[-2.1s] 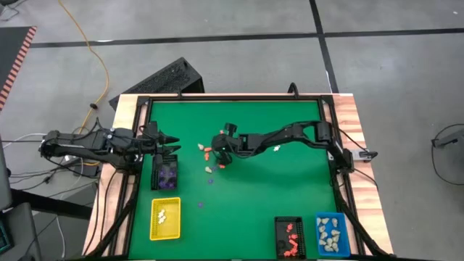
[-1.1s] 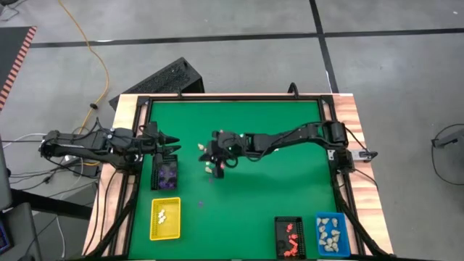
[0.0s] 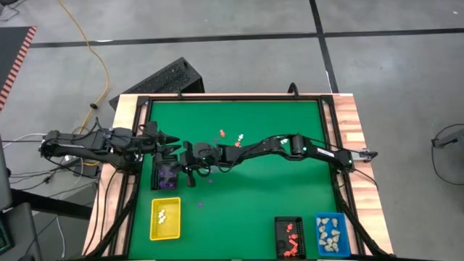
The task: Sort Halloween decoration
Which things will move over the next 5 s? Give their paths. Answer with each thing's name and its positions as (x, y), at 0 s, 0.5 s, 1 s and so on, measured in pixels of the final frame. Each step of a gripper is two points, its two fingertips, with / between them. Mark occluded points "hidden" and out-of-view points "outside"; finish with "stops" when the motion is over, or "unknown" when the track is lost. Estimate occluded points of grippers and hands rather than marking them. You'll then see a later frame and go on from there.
robot's right gripper: (170, 170)/(170, 169) (169, 168)/(169, 166) (170, 166)/(170, 162) (183, 157)/(183, 149) (212, 146)/(212, 140) (212, 141)/(214, 135) (213, 145)/(216, 134) (214, 143)/(218, 134) (216, 142)/(217, 139) (214, 140)/(214, 140) (204, 140)/(204, 140)

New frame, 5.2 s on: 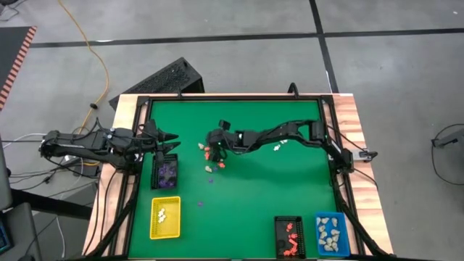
robot's right gripper: (208, 141)/(209, 138) (210, 143)/(214, 134) (213, 141)/(216, 135) (215, 138)/(215, 137) (212, 132)/(212, 132) (218, 144)/(221, 135) (221, 143)/(224, 136) (222, 143)/(223, 139) (222, 140)/(222, 140) (218, 141)/(219, 140) (215, 143)/(217, 136)

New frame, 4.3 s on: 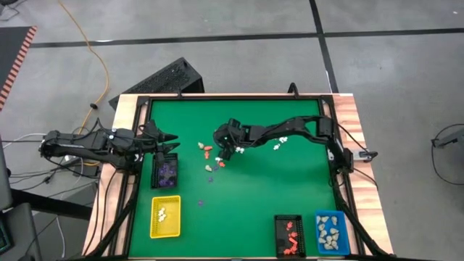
purple toy spider: hidden hidden hidden hidden hidden hidden (183, 158) (174, 165) (169, 168) stops
robot's right gripper: (219, 139)/(219, 139) (216, 144)/(218, 137) (215, 145)/(217, 137) (218, 140)/(218, 139) (213, 138)/(213, 138) (200, 148)/(200, 148) (180, 160)/(180, 160) (170, 169)/(170, 168) (171, 172)/(171, 163) (195, 146)/(196, 138) (206, 138)/(208, 131)

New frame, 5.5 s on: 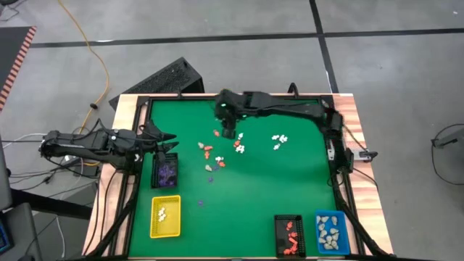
purple toy spider: (215, 167) (215, 167) (215, 167) (215, 167) (215, 167) (215, 167) (215, 167) (215, 167) (210, 167) (210, 163) (190, 165)
robot's right gripper: (221, 124)/(223, 116) (231, 140)/(233, 132) (212, 170)/(212, 162) (213, 173)/(213, 166) (215, 168)/(215, 162) (216, 164)/(216, 163) (210, 165)/(211, 159) (210, 165)/(211, 156) (208, 166)/(209, 158) (210, 162)/(210, 161) (194, 158)/(194, 157)

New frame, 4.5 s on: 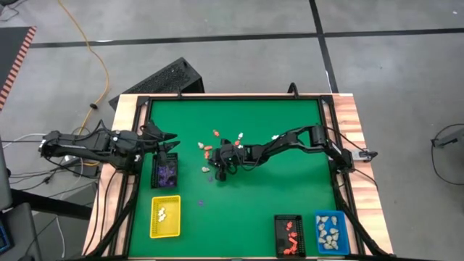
purple toy spider: (210, 163) (190, 165) (170, 166) (168, 170) stops
robot's right gripper: (210, 162)/(210, 161) (194, 158)/(194, 157) (170, 168)/(170, 167) (168, 173)/(168, 167) (178, 179)/(176, 170) (224, 169)/(222, 163) (223, 172)/(222, 165) (210, 185)/(208, 175) (210, 188)/(208, 176) (209, 184)/(208, 173) (210, 179)/(210, 175)

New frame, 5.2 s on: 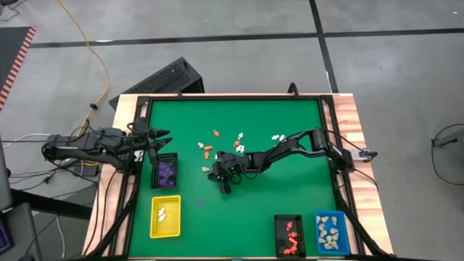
purple toy spider: (210, 178) (198, 174) (181, 164) (174, 163) (169, 166) (165, 168) stops
robot's left gripper: (170, 132)/(172, 138) (170, 132)/(172, 138) (170, 132)/(172, 138) (169, 129)/(171, 135) (169, 130)/(171, 135) (169, 129)/(171, 135) (169, 130)/(171, 136) (169, 131)/(171, 137) (165, 134)/(167, 138) (162, 145)/(162, 145) (166, 150)/(166, 150)
robot's right gripper: (210, 178)/(209, 176) (197, 175)/(197, 175) (179, 163)/(179, 163) (172, 165)/(172, 165) (163, 174)/(163, 172) (166, 180)/(164, 170) (174, 179)/(173, 170) (172, 173)/(171, 163) (172, 171)/(170, 162) (169, 164)/(168, 154) (164, 163)/(162, 153)

